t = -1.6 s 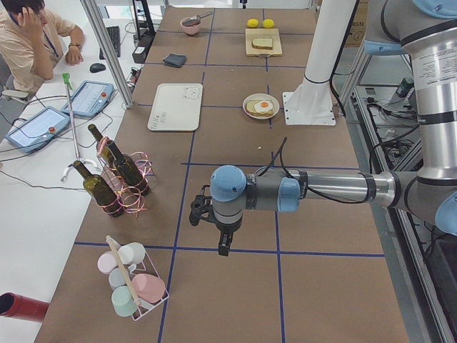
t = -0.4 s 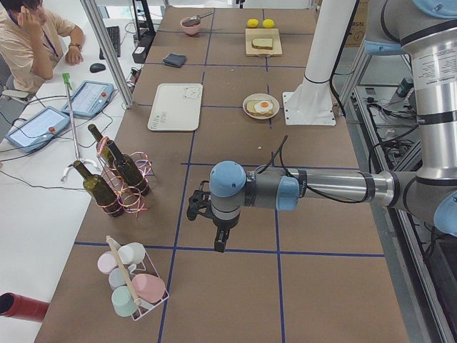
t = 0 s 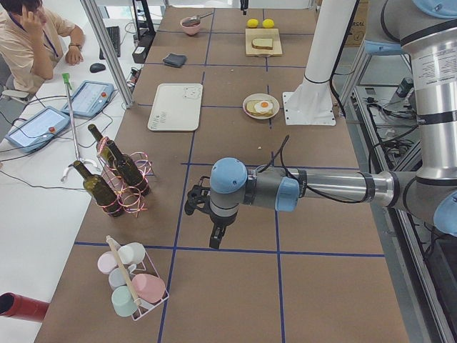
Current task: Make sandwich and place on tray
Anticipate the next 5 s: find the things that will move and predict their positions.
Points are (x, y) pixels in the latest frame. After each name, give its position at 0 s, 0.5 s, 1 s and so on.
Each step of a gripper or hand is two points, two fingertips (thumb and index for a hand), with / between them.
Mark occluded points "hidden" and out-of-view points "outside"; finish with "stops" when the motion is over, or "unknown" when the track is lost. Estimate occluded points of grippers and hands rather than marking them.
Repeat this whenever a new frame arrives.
top bread slice: (262, 44) (262, 44) (262, 44) (262, 44) (262, 44) (262, 44) (262, 44) (263, 44) (259, 53) (254, 66) (249, 79)
hand on the left: (37, 17)/(29, 9) (38, 18)/(31, 10) (39, 19)/(33, 11) (39, 20)/(33, 12) (39, 19)/(33, 11) (39, 19)/(32, 11) (38, 19)/(31, 11) (38, 19)/(30, 11) (35, 19)/(26, 11) (30, 19)/(21, 12) (26, 20)/(16, 13)
robot's right gripper: (246, 16)/(243, 12) (251, 28)/(251, 24) (255, 40)/(255, 36) (258, 41)/(257, 38) (259, 41)/(258, 39) (259, 41)/(259, 40) (259, 41)/(259, 40) (260, 40)/(260, 40) (253, 37)/(253, 38) (241, 52)/(240, 52) (242, 73)/(241, 73)

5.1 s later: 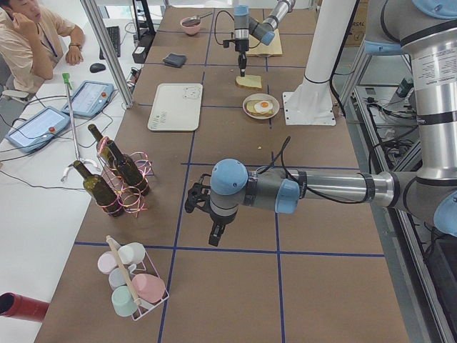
top bread slice: (248, 81) (254, 91) (260, 101) stops
robot's left gripper: (216, 240)/(225, 216) (216, 241)/(225, 216) (216, 241)/(225, 217) (216, 241)/(225, 217) (204, 232)/(217, 209) (178, 199)/(196, 182) (198, 157)/(212, 141) (225, 136)/(230, 120) (245, 128)/(246, 116) (253, 123)/(254, 113) (258, 121)/(258, 114)
robot's right gripper: (243, 77)/(243, 77) (252, 91)/(252, 91) (254, 96)/(254, 96) (250, 95)/(249, 93) (232, 75)/(230, 69) (221, 51)/(217, 44) (228, 19)/(224, 13) (244, 5)/outside (247, 3)/outside stops

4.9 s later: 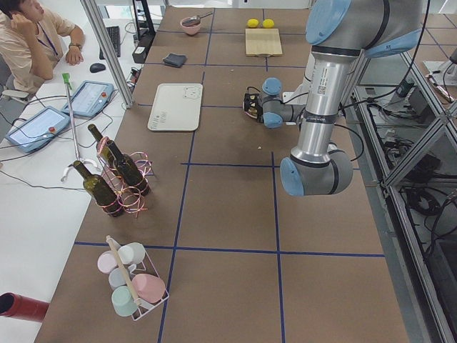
top bread slice: (261, 101) (259, 99) (258, 97) (227, 97) (194, 97) (173, 97) stops
white plate with bread and fried egg: (261, 106) (259, 104) (258, 102) (228, 102) (197, 102) (176, 103) stops
hand on the left: (20, 19)/(11, 14) (21, 20)/(12, 14) (21, 20)/(13, 14) (21, 20)/(13, 15) (21, 20)/(13, 15) (23, 20)/(14, 15) (26, 19)/(18, 13) (30, 18)/(23, 12) (34, 17)/(30, 11) stops
robot's left gripper: (258, 121)/(258, 114) (259, 119)/(259, 118) (257, 114)/(258, 113) (232, 107)/(232, 107) (188, 106)/(188, 105) (173, 116)/(173, 115) (166, 115)/(169, 107) (170, 123)/(178, 109) (174, 159)/(186, 145) (202, 238)/(213, 216) (226, 265)/(234, 239)

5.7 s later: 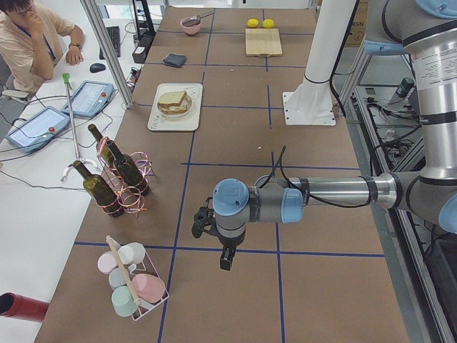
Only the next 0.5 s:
hand on the left: (34, 20)/(32, 14) (39, 23)/(41, 19)

